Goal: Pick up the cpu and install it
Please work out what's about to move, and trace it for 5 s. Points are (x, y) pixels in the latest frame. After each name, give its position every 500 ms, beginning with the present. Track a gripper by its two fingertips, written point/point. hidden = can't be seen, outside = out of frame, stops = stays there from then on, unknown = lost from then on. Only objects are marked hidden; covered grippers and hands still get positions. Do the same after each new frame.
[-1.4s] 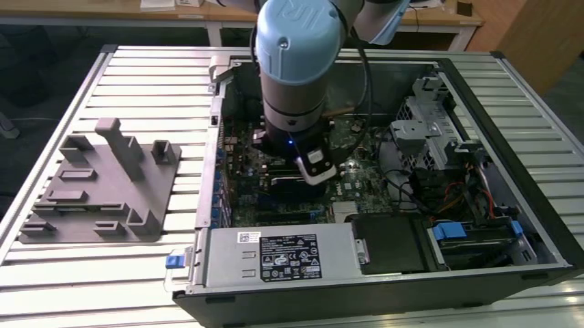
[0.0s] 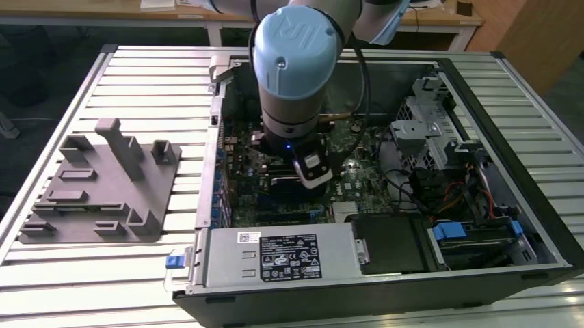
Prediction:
gripper: (287, 159)/(287, 159) (286, 158)/(286, 158) (285, 157)/(285, 157) (285, 157)/(285, 157) (285, 157)/(285, 157) (285, 157)/(284, 157) (284, 157)/(284, 157) (284, 156)/(284, 156) (284, 155)/(284, 155) (284, 150)/(284, 149) (284, 142)/(284, 142)

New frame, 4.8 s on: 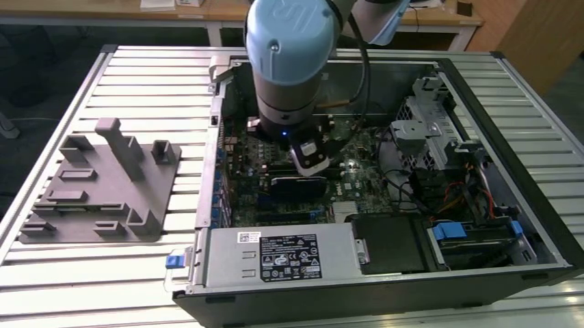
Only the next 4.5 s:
gripper: (284, 145)/(284, 145) (285, 138)/(284, 138) (285, 142)/(285, 142) (286, 143)/(286, 143) (288, 142)/(288, 142) (290, 139)/(290, 139) (294, 136)/(294, 136) (300, 136)/(300, 136) (307, 137)/(307, 137) (310, 138)/(310, 138)

